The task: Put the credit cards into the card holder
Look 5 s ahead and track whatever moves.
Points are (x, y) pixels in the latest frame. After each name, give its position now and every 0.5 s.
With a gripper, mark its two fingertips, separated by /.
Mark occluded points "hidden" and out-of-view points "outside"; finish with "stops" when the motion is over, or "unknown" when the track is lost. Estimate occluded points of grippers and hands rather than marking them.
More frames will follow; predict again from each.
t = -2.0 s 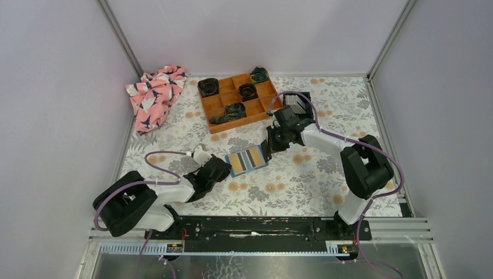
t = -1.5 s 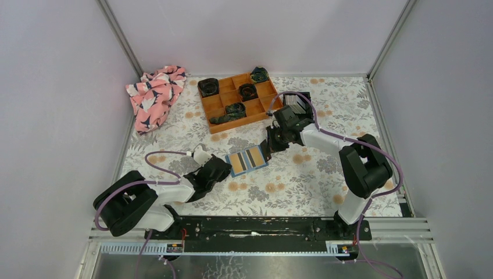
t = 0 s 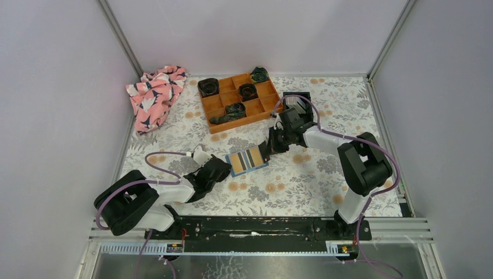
black credit card: (264, 151) (262, 149) (254, 152) (249, 155) stops
robot's right gripper: (265, 154)/(265, 154) (263, 151)/(263, 151) (254, 154)/(254, 154) (250, 157)/(250, 157) (250, 158)/(250, 158) (252, 157)/(252, 157) (252, 155)/(252, 155) (252, 157)/(252, 157) stops

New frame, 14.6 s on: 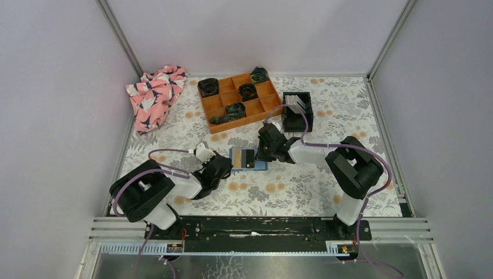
blue card holder: (249, 160) (249, 160) (249, 160) (249, 160) (247, 161) (236, 162) (232, 162) stops
black credit card: (248, 159) (244, 159) (242, 159) (240, 159) (239, 160) (228, 161) (224, 163) stops
robot's left gripper: (230, 161)/(230, 161) (230, 161)/(230, 161) (230, 161)/(230, 161) (230, 161)/(230, 161) (228, 162)/(228, 162) (216, 168)/(225, 162) (212, 169)/(218, 165) (205, 167)/(205, 167) (202, 169)/(202, 169) (202, 171)/(202, 171) (207, 165)/(207, 165)
robot's right gripper: (256, 158)/(256, 158) (251, 159)/(251, 159) (249, 159)/(249, 159) (248, 158)/(249, 158) (247, 152)/(253, 152) (260, 126)/(268, 125) (273, 115)/(282, 115) (274, 115)/(282, 115) (290, 104)/(301, 106) (293, 96)/(303, 98) (292, 98)/(302, 101)

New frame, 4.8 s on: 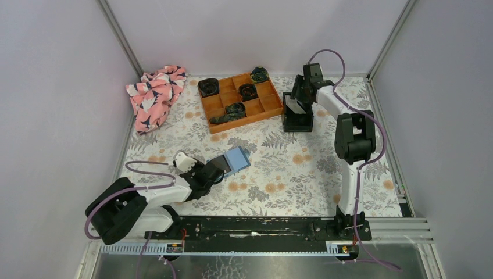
white credit card: (295, 105) (295, 105) (295, 105) (295, 105) (295, 105) (297, 108) (272, 153) (262, 173) (258, 180) (256, 183) (255, 185)
robot's left gripper: (205, 167)/(205, 167) (211, 160)/(211, 160) (212, 157)/(212, 157) (210, 156)/(210, 156) (209, 154)/(209, 154) (211, 151)/(212, 151) (227, 149)/(238, 147) (252, 159)/(260, 162) (252, 162)/(257, 167) (252, 167)/(256, 171) (256, 174)/(257, 175)
robot's right gripper: (292, 98)/(302, 100) (291, 98)/(300, 101) (293, 99)/(299, 100) (293, 98)/(297, 99) (301, 95)/(301, 95) (301, 103)/(301, 103) (277, 146)/(277, 146) (268, 168)/(268, 168) (266, 171)/(266, 171) (264, 172)/(264, 172) (262, 174)/(262, 174)

